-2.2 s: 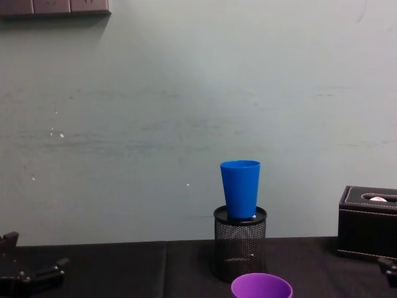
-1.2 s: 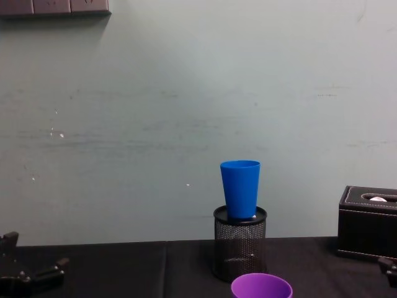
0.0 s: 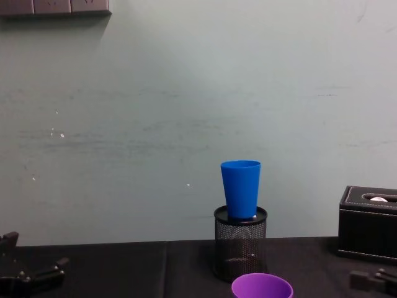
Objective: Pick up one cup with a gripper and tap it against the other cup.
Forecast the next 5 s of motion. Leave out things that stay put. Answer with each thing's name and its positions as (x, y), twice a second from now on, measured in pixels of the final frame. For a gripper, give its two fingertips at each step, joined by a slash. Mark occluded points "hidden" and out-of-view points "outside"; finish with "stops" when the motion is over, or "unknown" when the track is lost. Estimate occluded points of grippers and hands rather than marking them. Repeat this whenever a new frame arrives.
right gripper: (368, 297)/(354, 280) (316, 297)/(313, 293) (276, 297)/(284, 296) (248, 297)/(263, 291) (245, 297)/(261, 290) (245, 297)/(259, 292) (244, 297)/(257, 294) (244, 297)/(257, 294) (244, 297)/(257, 294) (244, 297)/(257, 294) (241, 297)/(254, 286)

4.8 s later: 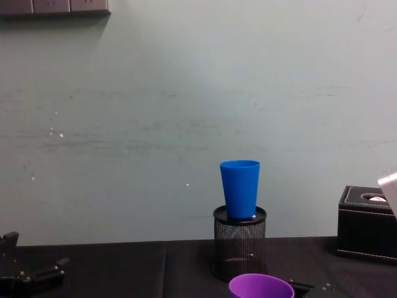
purple plastic cup: (262, 295) (253, 290) (252, 253) (253, 231) (254, 228) (254, 228) (254, 228) (254, 228) (254, 228) (258, 215) (259, 202)
right gripper: (244, 297)/(257, 294) (236, 294)/(250, 274) (235, 248)/(249, 223) (237, 221)/(250, 199) (238, 219)/(251, 196) (237, 219)/(251, 196) (237, 219)/(251, 196) (237, 219)/(251, 196) (237, 219)/(251, 196) (242, 205)/(255, 186) (243, 191)/(254, 178)

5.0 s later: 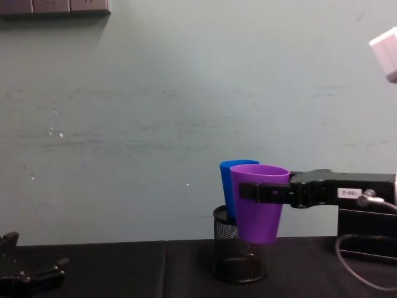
purple plastic cup: (259, 202) (246, 200) (245, 191) (243, 184) (241, 182) (239, 175) stops
right gripper: (243, 191)/(254, 178) (230, 191)/(241, 178) (229, 182)/(239, 171) (226, 176)/(238, 165) (225, 173)/(236, 163) (223, 166)/(234, 156) stops

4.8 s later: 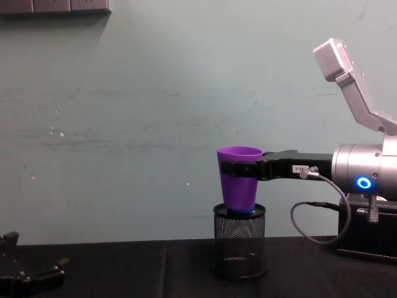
purple plastic cup: (239, 177) (239, 177) (237, 178) (249, 184) (262, 194) (274, 213) (276, 223) stops
right gripper: (224, 168)/(235, 158) (224, 168)/(235, 158) (221, 169)/(233, 159) (234, 175)/(245, 163) (248, 184)/(258, 169) (260, 202)/(270, 184) (262, 213)/(273, 192) stops

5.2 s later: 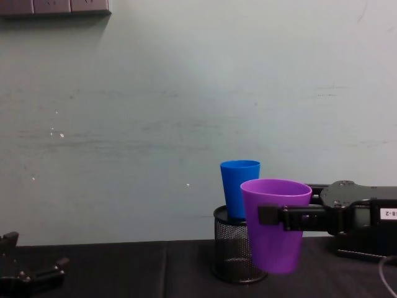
purple plastic cup: (276, 224) (271, 256) (271, 281) (269, 291) (269, 296) stops
right gripper: (262, 214)/(273, 192) (257, 250)/(268, 224) (257, 280)/(268, 255) (256, 291)/(266, 278) (255, 297)/(266, 292) (255, 297)/(266, 293) (256, 297)/(266, 294) (256, 297)/(266, 294) (256, 297)/(266, 294) (258, 297)/(267, 290) (267, 294)/(278, 281)

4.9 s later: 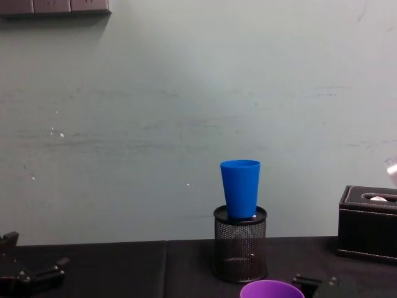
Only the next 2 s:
right gripper: (262, 297)/(270, 286) (287, 278)/(310, 262) (311, 259)/(349, 237) (321, 250)/(365, 227) (321, 250)/(365, 227)

